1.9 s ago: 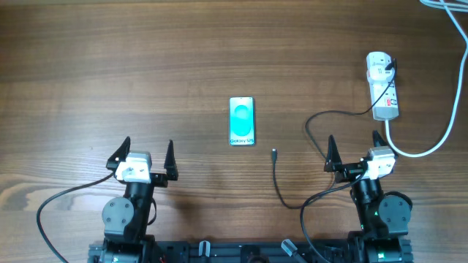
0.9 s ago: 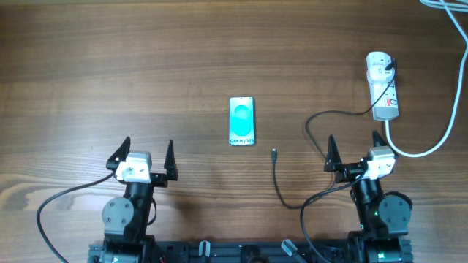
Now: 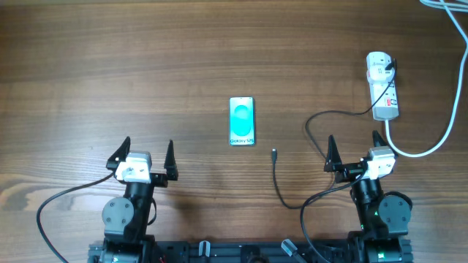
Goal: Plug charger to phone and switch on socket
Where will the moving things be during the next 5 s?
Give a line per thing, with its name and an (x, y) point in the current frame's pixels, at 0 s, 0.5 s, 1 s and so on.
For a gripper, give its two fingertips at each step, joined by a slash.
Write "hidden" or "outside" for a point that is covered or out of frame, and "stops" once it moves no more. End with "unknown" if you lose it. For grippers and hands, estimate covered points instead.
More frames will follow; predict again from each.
robot's left gripper: (130, 138)/(170, 141) (130, 138)/(170, 141) (129, 137)/(169, 140) (151, 133)/(193, 160) (144, 91)/(185, 109) (162, 102)/(200, 111) (184, 111)/(222, 119) (190, 117)/(228, 118) (190, 117)/(229, 116) (213, 127)/(250, 124) (218, 126)/(253, 122)

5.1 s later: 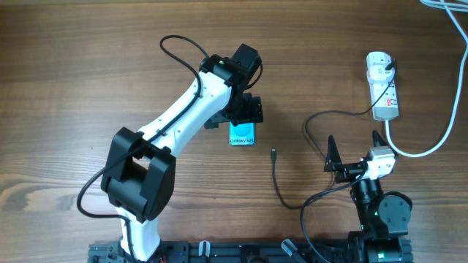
robot's left gripper: (219, 125)/(254, 121) (221, 122)/(256, 118) (223, 120)/(258, 115) (223, 120)/(258, 115) (223, 121)/(257, 116) (222, 126)/(256, 121) (223, 125)/(256, 120) (223, 125)/(256, 120) (225, 122)/(258, 117) (226, 120)/(259, 115) (230, 116)/(263, 117)

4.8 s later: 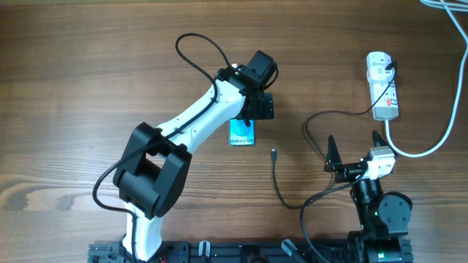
phone with turquoise screen: (242, 121) (242, 121) (242, 121) (242, 121) (242, 121) (242, 122) (241, 122) (241, 122) (242, 122) (246, 125) (265, 122)
robot's left gripper: (230, 114)/(264, 112) (229, 118)/(261, 120) (226, 118)/(258, 121) (228, 118)/(257, 120) (230, 119)/(255, 120) (231, 118)/(256, 118) (229, 115)/(264, 114) (227, 117)/(259, 117) (231, 119)/(253, 119) (234, 128)/(257, 126) (263, 127)/(287, 121)

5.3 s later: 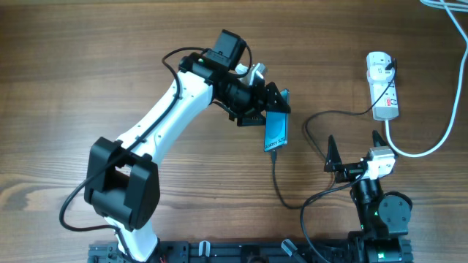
phone with turquoise screen: (276, 121) (279, 113) (283, 105) (277, 94) (252, 73) (247, 70) (244, 68) stops
robot's left gripper: (269, 122)/(288, 111) (271, 116)/(288, 103) (278, 107)/(293, 92) (276, 95)/(284, 76) (251, 81)/(255, 56) (248, 81)/(252, 53) (242, 77)/(244, 49) stops
robot's right gripper: (331, 136)/(371, 131) (331, 136)/(371, 131) (331, 136)/(371, 131) (331, 136)/(371, 131) (331, 136)/(371, 131) (331, 136)/(371, 131) (331, 136)/(371, 131) (331, 136)/(371, 131) (331, 136)/(371, 131) (331, 136)/(371, 131) (328, 136)/(361, 133)

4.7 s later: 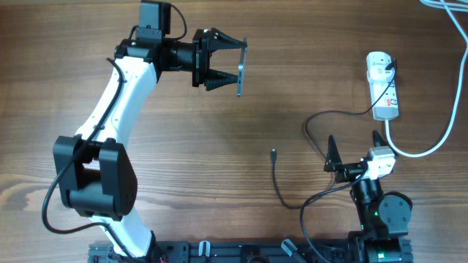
phone with turquoise screen: (242, 67) (242, 67) (242, 67) (243, 66) (245, 64) (250, 64) (252, 65) hidden hidden (252, 64) (255, 63)
robot's left gripper: (242, 77)/(244, 49) (242, 77)/(244, 49) (242, 77)/(244, 49) (241, 76)/(245, 49) (243, 76)/(247, 49) (247, 78)/(252, 51) (248, 79)/(253, 52) (248, 79)/(253, 52) (248, 80)/(253, 51) (247, 85)/(254, 44) (249, 76)/(252, 55)
robot's right gripper: (331, 136)/(371, 131) (340, 131)/(352, 131) (326, 118)/(357, 102) (299, 102)/(334, 95) (244, 95)/(286, 83) (231, 76)/(261, 73) (238, 68)/(261, 67) (245, 66)/(256, 66) (252, 66)/(253, 66) (257, 57)/(258, 58) (261, 61)/(261, 62)

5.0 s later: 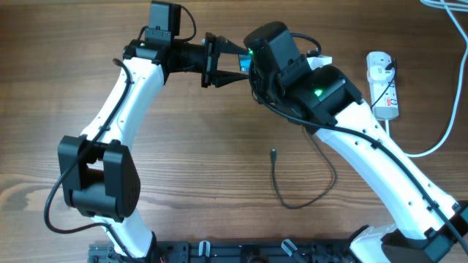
phone with turquoise screen: (255, 63) (254, 66) (253, 67) (253, 67) (253, 66) (253, 66) (253, 65) (246, 62) (232, 57) (216, 68) (205, 77)
robot's left gripper: (249, 76)/(252, 55) (250, 73)/(252, 59) (251, 67)/(251, 65) (251, 66)/(251, 66) (251, 67)/(251, 66) (251, 67)/(251, 66) (251, 67)/(251, 66) (247, 64)/(247, 63) (229, 57)/(230, 57) (215, 71)/(216, 71) (200, 82)/(200, 82)
robot's right gripper: (261, 61)/(261, 62) (257, 64)/(258, 65) (256, 65)/(256, 68) (266, 41)/(279, 84) (348, 104)/(378, 138) (306, 118)/(342, 136) (299, 123)/(335, 138) (297, 124)/(334, 138) (293, 124)/(329, 138) (272, 129)/(309, 137) (268, 132)/(304, 140)

